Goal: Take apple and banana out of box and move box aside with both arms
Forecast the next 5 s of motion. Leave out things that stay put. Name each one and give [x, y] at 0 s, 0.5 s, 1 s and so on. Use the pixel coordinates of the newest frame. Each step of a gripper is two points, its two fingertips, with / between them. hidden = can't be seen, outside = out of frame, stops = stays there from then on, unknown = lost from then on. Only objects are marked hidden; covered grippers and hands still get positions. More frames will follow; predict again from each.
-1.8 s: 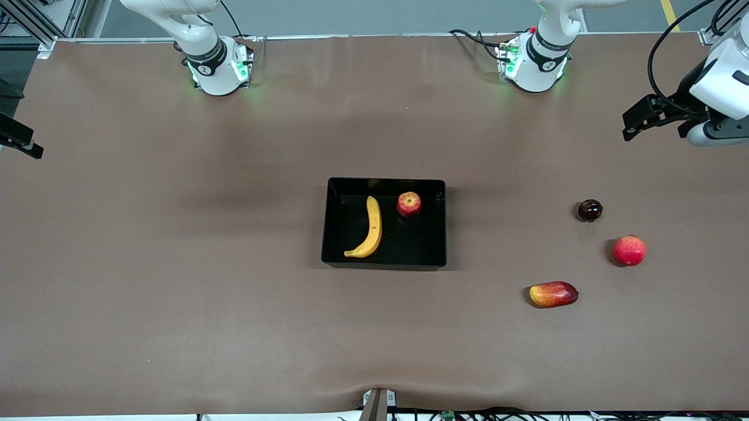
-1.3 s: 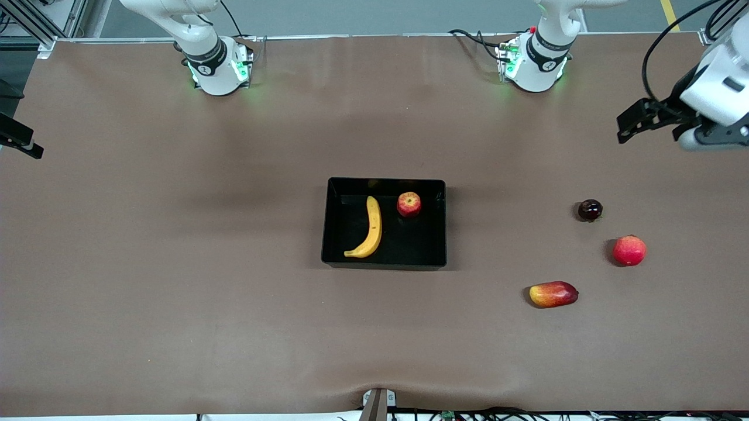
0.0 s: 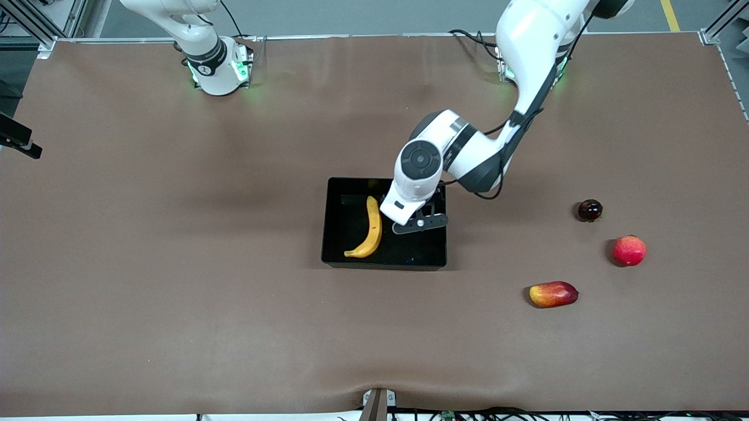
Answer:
red-yellow apple: hidden hidden [415, 208] [551, 227] [552, 231] stops
robot's left gripper: [393, 207]/[425, 201] [395, 205]/[423, 200] [402, 211]/[425, 207] [506, 218]/[533, 216] [548, 232]/[572, 228] [545, 234]/[566, 230] [530, 231]/[565, 226] [419, 199]/[455, 197] [368, 222]/[401, 222] [362, 230]/[388, 230] [369, 231]/[380, 231]
robot's right gripper: outside/[39, 154] outside/[39, 154] outside/[39, 156] [2, 168]/[50, 166] [22, 205]/[69, 203] [47, 228]/[89, 227] [48, 230]/[89, 229] [85, 216]/[123, 219] [113, 218]/[152, 218] [124, 216]/[161, 217] [148, 211]/[184, 212]

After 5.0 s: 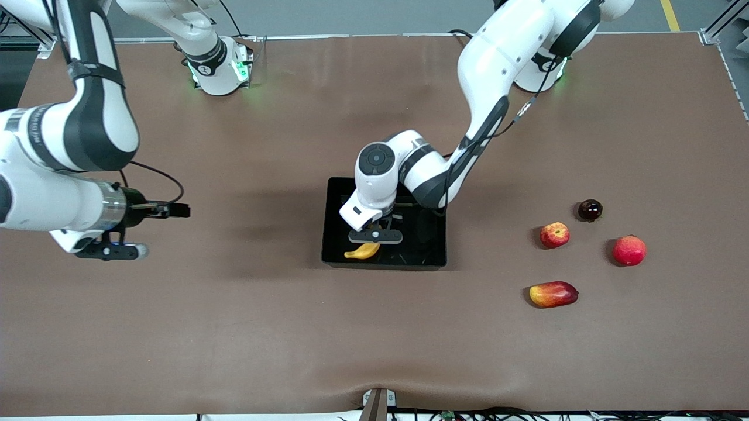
yellow banana: [369, 230] [456, 248] [543, 267] [615, 283] [609, 287] stops
black box: [385, 223] [385, 223] [385, 223] [385, 223] [380, 223] [354, 227] [298, 222] [220, 213] [174, 212] [166, 214] [166, 214]
robot's left gripper: [370, 231]/[381, 231] [435, 233]/[449, 232] [577, 264]/[592, 262] [612, 284]/[625, 282] [605, 288]/[618, 285] [620, 292]/[657, 284] [669, 248]/[718, 237] [670, 190]/[722, 185] [644, 161]/[697, 158] [652, 138]/[706, 135] [653, 144]/[705, 141]
robot's right gripper: [151, 211]/[188, 212] [199, 220]/[233, 218] [274, 227]/[307, 227] [303, 229]/[329, 230] [320, 229]/[322, 230] [298, 231]/[300, 231] [235, 223]/[237, 224] [154, 215]/[156, 215] [106, 217]/[108, 217] [108, 220]/[111, 220] [81, 229]/[104, 225]

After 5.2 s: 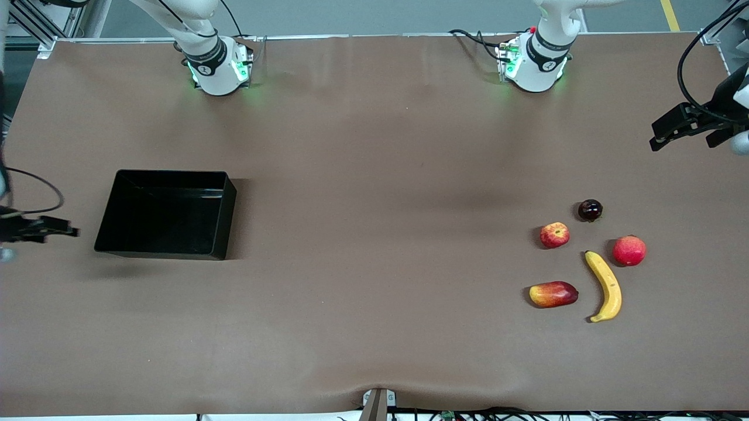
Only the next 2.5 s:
robot's left gripper: [653, 147]/[705, 144] [645, 160]/[695, 157] [636, 161]/[686, 159] [630, 152]/[681, 150] [643, 146]/[694, 143] [642, 145]/[694, 142]
robot's right gripper: [47, 239]/[77, 233] [12, 229]/[41, 221] outside/[19, 218] [11, 230]/[53, 220] [30, 202]/[79, 193] [25, 177]/[77, 167]

